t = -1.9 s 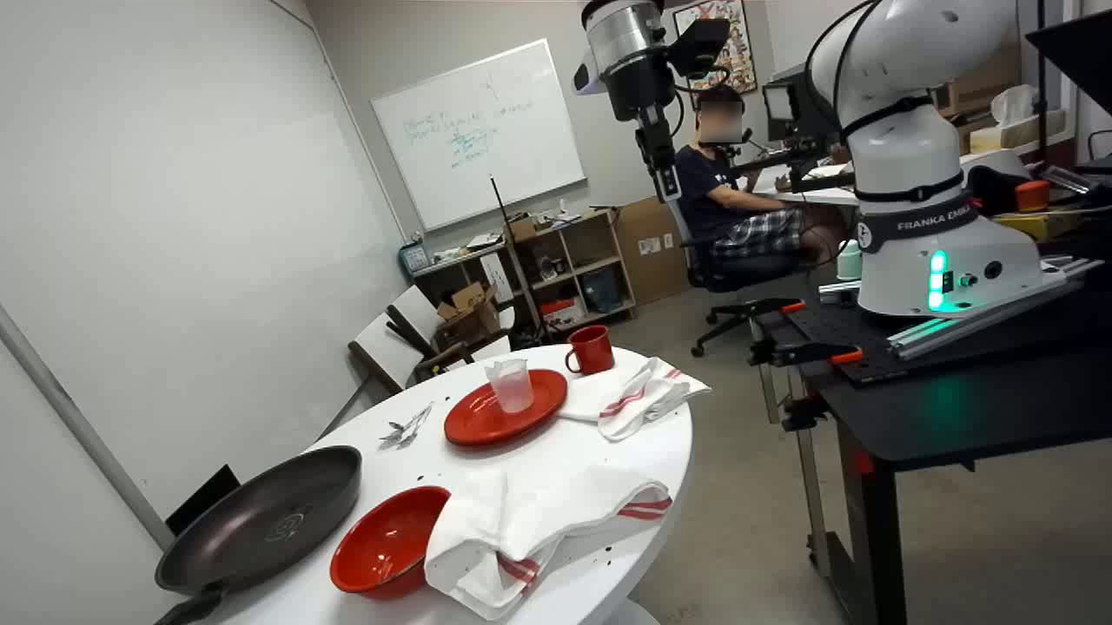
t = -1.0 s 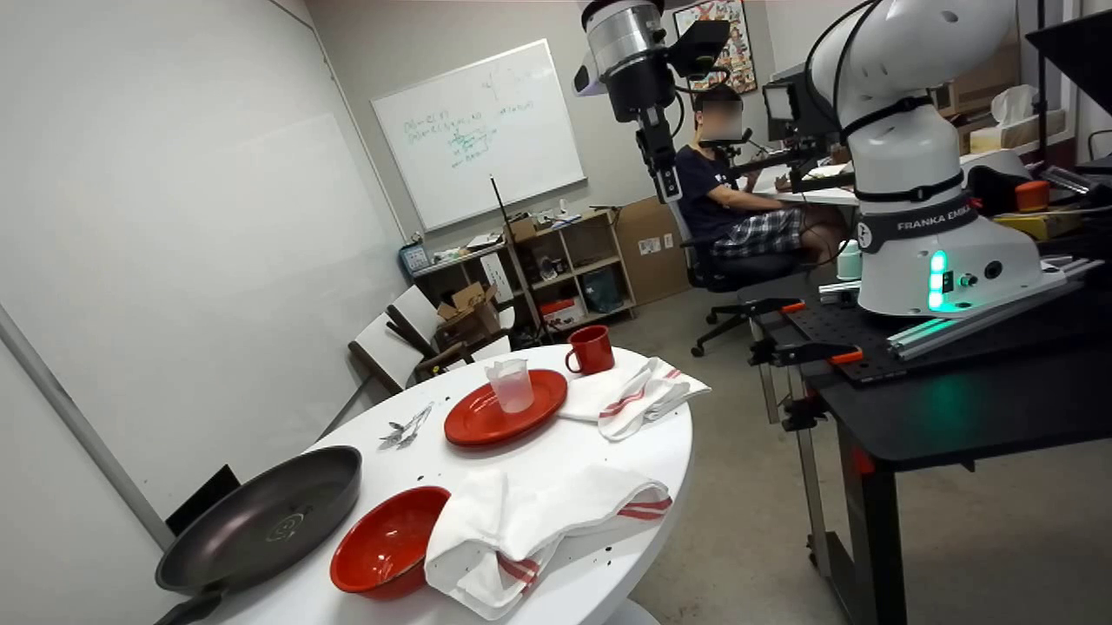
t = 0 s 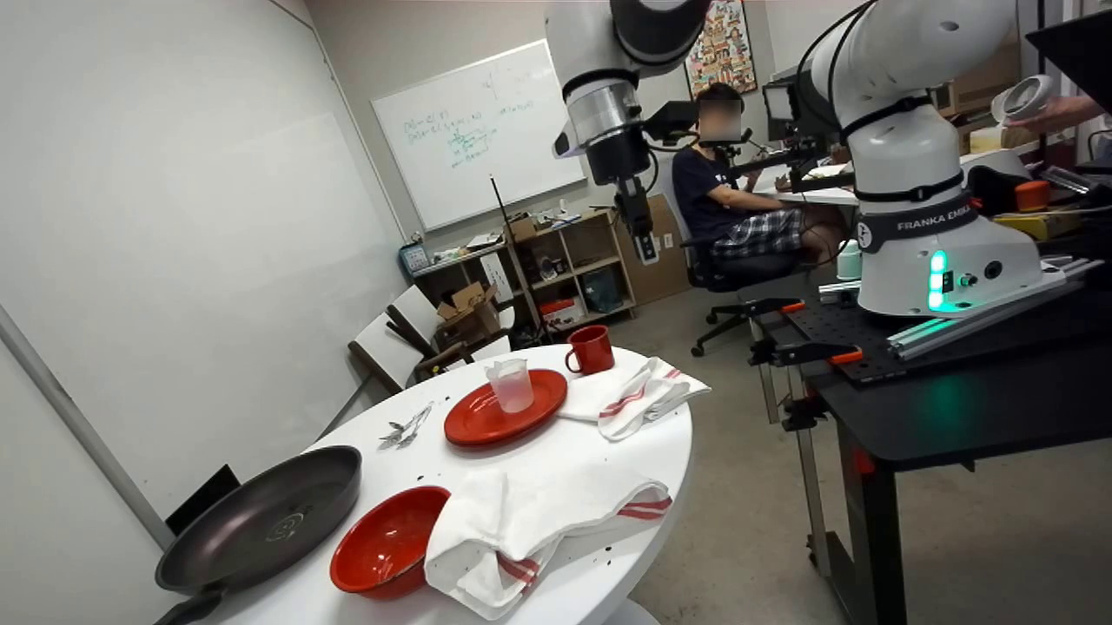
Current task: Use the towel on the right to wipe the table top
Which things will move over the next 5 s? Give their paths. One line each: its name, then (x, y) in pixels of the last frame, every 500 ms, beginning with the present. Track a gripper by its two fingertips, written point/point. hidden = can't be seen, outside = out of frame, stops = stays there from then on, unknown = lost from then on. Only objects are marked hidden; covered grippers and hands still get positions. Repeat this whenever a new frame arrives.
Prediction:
gripper: (643, 259)/(650, 264) (593, 296)/(597, 309) (570, 316)/(582, 326) (588, 323)/(609, 329) (594, 338)/(622, 345) (606, 343)/(639, 351) (610, 341)/(644, 351) (626, 362)/(658, 374) (606, 374)/(634, 389) (604, 380)/(630, 397) (611, 386)/(625, 397)

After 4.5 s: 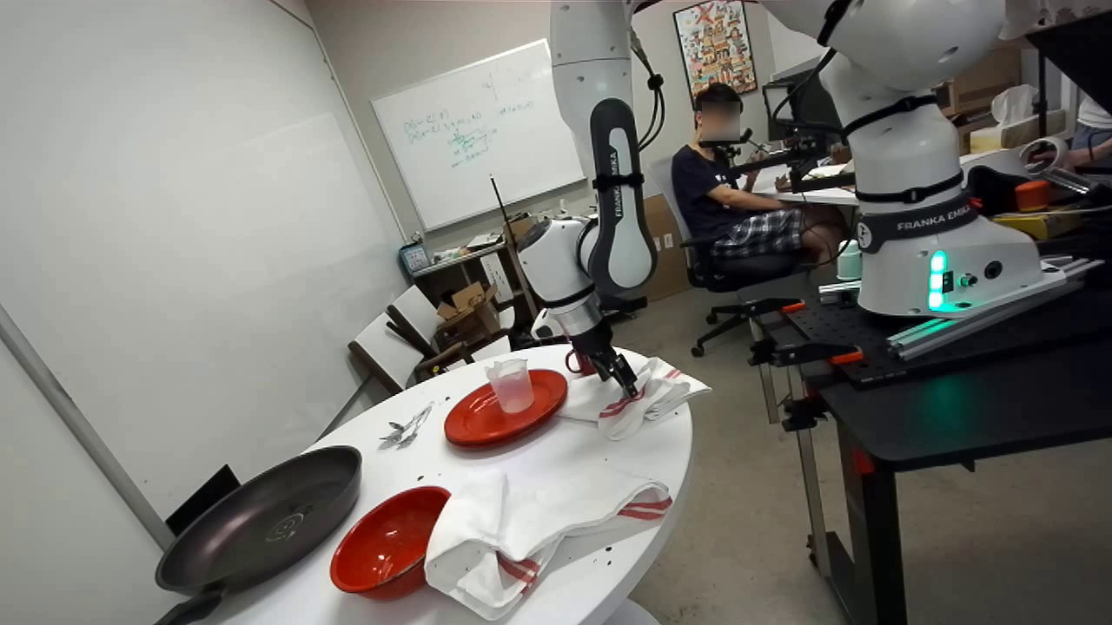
white towel with red stripes: (634, 398) (632, 396) (630, 395) (646, 397) (673, 401) (666, 423) (637, 436) (627, 437) (620, 437) (614, 431) (598, 411)
gripper: (605, 380)/(631, 397) (611, 386)/(624, 396) (615, 387)/(618, 390) (625, 389)/(628, 392) (660, 391)/(663, 393) (658, 405)/(662, 408) (618, 421)/(622, 423) (610, 419)/(613, 421) (606, 425)/(610, 427) (605, 422)/(607, 424) (592, 399)/(594, 402)

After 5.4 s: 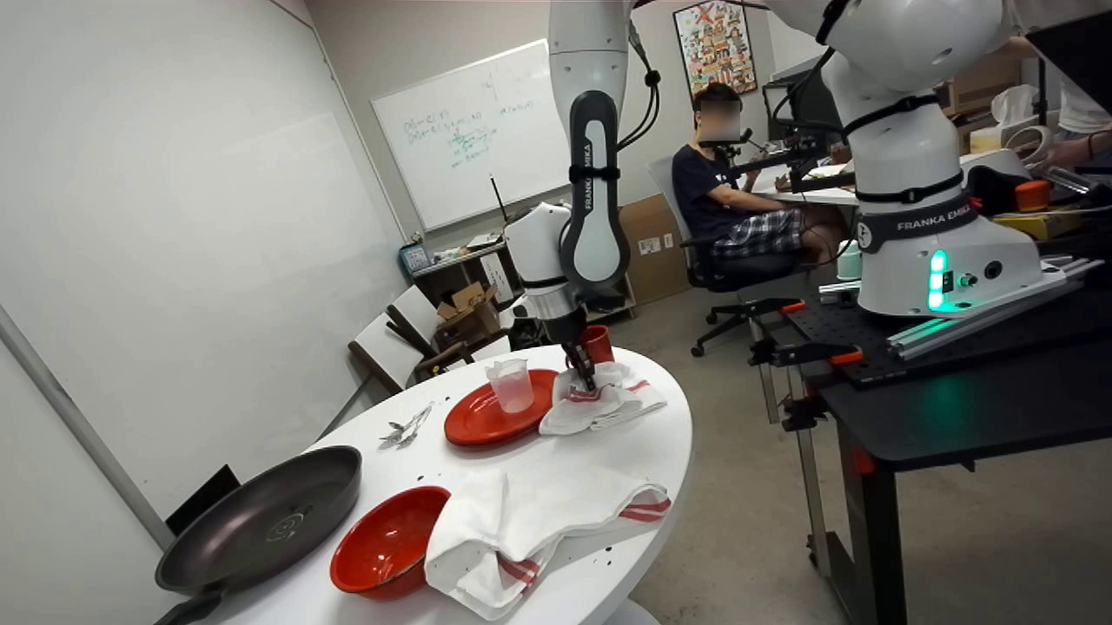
white towel with red stripes: (598, 399) (609, 403) (617, 408) (617, 425) (603, 442) (573, 453) (525, 452) (526, 457) (542, 448) (563, 427) (586, 408)
white towel with red stripes: (526, 533) (526, 533) (526, 533) (526, 533) (523, 535) (514, 539) (495, 552) stops
gripper: (587, 389)/(589, 391) (602, 396)/(604, 398) (613, 403)/(615, 405) (613, 410)/(616, 413) (592, 435)/(595, 437) (565, 441)/(568, 442) (515, 436)/(517, 438) (506, 442)/(509, 444) (526, 456)/(528, 459) (544, 431)/(546, 433) (577, 402)/(579, 404)

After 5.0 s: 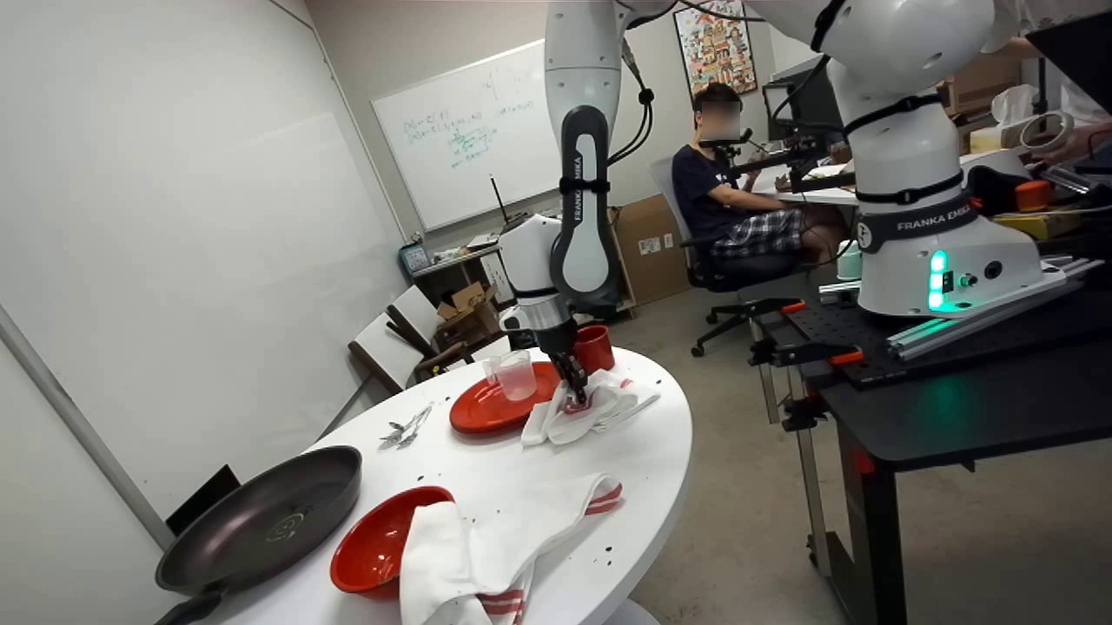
white towel with red stripes: (586, 408) (597, 412) (582, 441) (581, 441) (573, 437) (564, 431) (563, 431) (568, 439) stops
gripper: (577, 402)/(579, 404) (587, 403)/(589, 405) (572, 431)/(575, 433) (571, 432)/(574, 434) (559, 421)/(561, 423) (554, 413)/(556, 415) (554, 412)/(557, 415) (554, 412)/(558, 416) (541, 402)/(557, 415) (504, 354)/(514, 366) (517, 307)/(525, 314)

